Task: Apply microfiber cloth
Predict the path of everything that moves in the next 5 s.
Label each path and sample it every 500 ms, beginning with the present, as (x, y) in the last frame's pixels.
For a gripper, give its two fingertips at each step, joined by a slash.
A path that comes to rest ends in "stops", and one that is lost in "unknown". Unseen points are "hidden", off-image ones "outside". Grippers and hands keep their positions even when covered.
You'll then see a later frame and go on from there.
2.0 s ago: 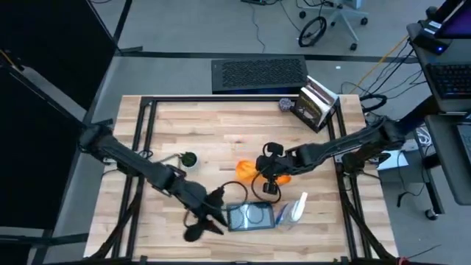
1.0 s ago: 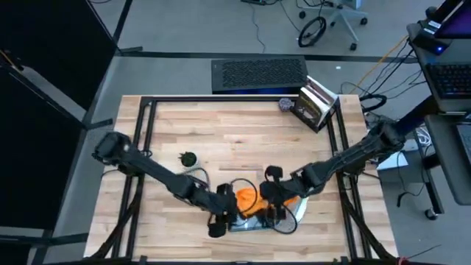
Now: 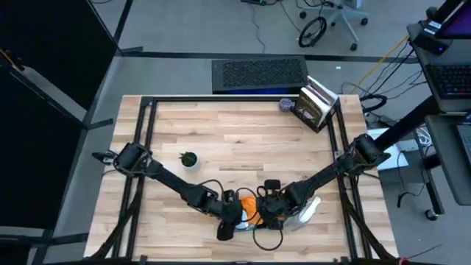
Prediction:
orange microfiber cloth: (260, 211) (261, 212) (261, 213) (258, 211) (256, 216) (262, 217) (258, 218) (266, 219) (264, 224) (264, 219) (264, 214)
clear spray bottle: (300, 216) (301, 216) (302, 217) (305, 217) (305, 217) (307, 219) (309, 220) (311, 221) (313, 223) stops
right gripper: (261, 211)/(262, 214) (261, 213)/(261, 217) (260, 216)/(261, 220) (257, 211)/(258, 215) (255, 217)/(255, 221) (261, 219)/(261, 223) (257, 219)/(258, 223) (265, 221)/(265, 225) (266, 225)/(267, 228) (265, 221)/(266, 225) (264, 217)/(264, 221)

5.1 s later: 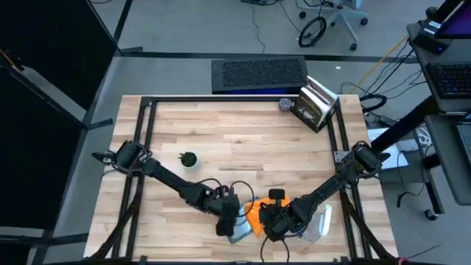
orange microfiber cloth: (264, 213) (267, 213) (269, 212) (267, 208) (261, 202) (255, 197) (254, 219) (248, 219) (251, 230) (248, 229) (253, 234)
teal-backed tablet: (247, 220) (248, 220) (249, 220) (249, 220) (248, 219) (247, 218) (248, 216) (248, 213) stops
left gripper: (236, 213)/(235, 218) (236, 214)/(234, 219) (235, 215)/(233, 220) (235, 215)/(233, 220) (237, 214)/(234, 220) (238, 214)/(235, 219) (244, 205)/(242, 209) (247, 202)/(246, 206) stops
right gripper: (263, 216)/(264, 220) (265, 215)/(266, 219) (267, 213)/(267, 217) (266, 209)/(267, 213) (264, 202)/(264, 206) (261, 196)/(262, 199) (260, 216)/(261, 220) (249, 217)/(249, 221) (251, 226)/(252, 229) (249, 224)/(250, 227) (252, 228)/(254, 231)

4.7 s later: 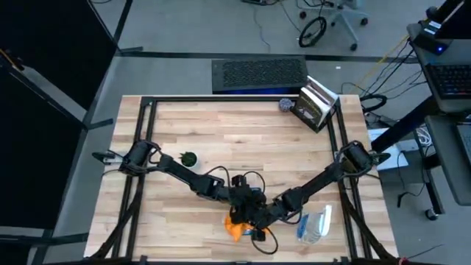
orange microfiber cloth: (245, 223) (258, 241) (267, 218) (282, 185) (287, 172) stops
teal-backed tablet: (249, 211) (251, 211) (252, 211) (253, 211) (253, 211) (254, 210) (254, 210) (255, 210) (257, 210) (257, 207) (256, 203)
left gripper: (247, 201)/(247, 205) (248, 201)/(247, 205) (247, 199)/(246, 202) (240, 196)/(238, 201) (238, 201)/(235, 211) (239, 204)/(236, 213) (240, 206)/(238, 215) (241, 209)/(239, 216) (244, 207)/(243, 214) (242, 204)/(240, 212) (238, 199)/(236, 208)
right gripper: (246, 219)/(247, 223) (257, 233)/(258, 237) (269, 214)/(270, 218) (274, 185)/(275, 189) (274, 169)/(275, 177) (270, 181)/(272, 190) (266, 193)/(268, 202) (263, 205)/(264, 214) (261, 205)/(264, 212) (261, 204)/(264, 208) (260, 200)/(263, 204)

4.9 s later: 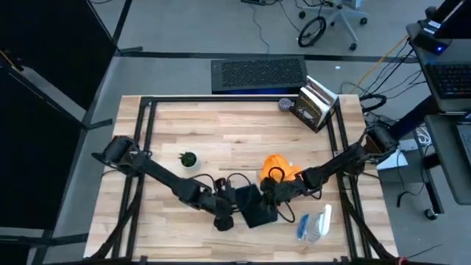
teal-backed tablet: (255, 205) (259, 193) (260, 184) (260, 176) (258, 178) (255, 179) (241, 177) (237, 177) stops
left gripper: (238, 202)/(236, 211) (237, 188)/(236, 198) (239, 179)/(240, 189) (244, 173)/(247, 183) (247, 176)/(252, 182) (248, 179)/(249, 182) (236, 179)/(235, 182) (231, 180)/(229, 184) stops
right gripper: (261, 202)/(263, 206) (260, 192)/(260, 196) (259, 183)/(258, 186) (258, 175)/(257, 178) (258, 176)/(256, 179) (259, 173)/(259, 185) (270, 168)/(271, 182) stops

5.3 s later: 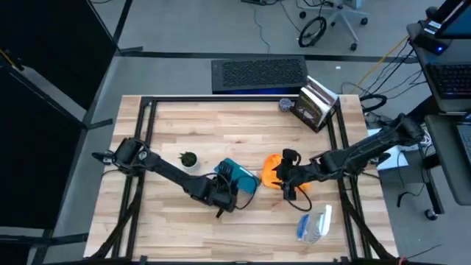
teal-backed tablet: (237, 176) (240, 175) (244, 171) (252, 168) (256, 167) (258, 167) (259, 168) stops
left gripper: (232, 181)/(230, 185) (233, 180)/(231, 183) (234, 174)/(233, 177) (240, 169)/(240, 173) (243, 168)/(243, 171) stops
right gripper: (272, 169)/(272, 183) (273, 168)/(273, 182) (273, 166)/(273, 180) (275, 171)/(275, 184) (272, 172)/(272, 185) (267, 171)/(267, 185) (263, 171)/(263, 185) (261, 176)/(262, 185) (262, 179)/(263, 183) (268, 178)/(268, 188) (261, 172)/(262, 184)

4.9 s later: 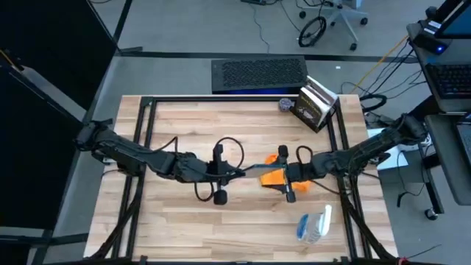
teal-backed tablet: (258, 172) (260, 171) (260, 166) (259, 157) (257, 155) (257, 155) (249, 142) (238, 139) (234, 141) (237, 145) (240, 149)
left gripper: (245, 172)/(246, 175) (239, 163)/(241, 171) (236, 156)/(239, 165) (239, 149)/(242, 154) (246, 152)/(249, 151) (250, 151)/(253, 149) (243, 142)/(244, 139) (234, 140)/(235, 137) (230, 142)/(232, 139) (232, 146)/(234, 143) (237, 150)/(238, 148)
right gripper: (261, 173)/(261, 185) (262, 169)/(263, 177) (263, 164)/(264, 169) (263, 157)/(265, 161) (262, 157)/(264, 161) (261, 158)/(265, 162) (270, 145)/(265, 155) (275, 145)/(267, 159) (264, 164)/(260, 182) (279, 192)/(281, 213) (319, 228)/(324, 248)

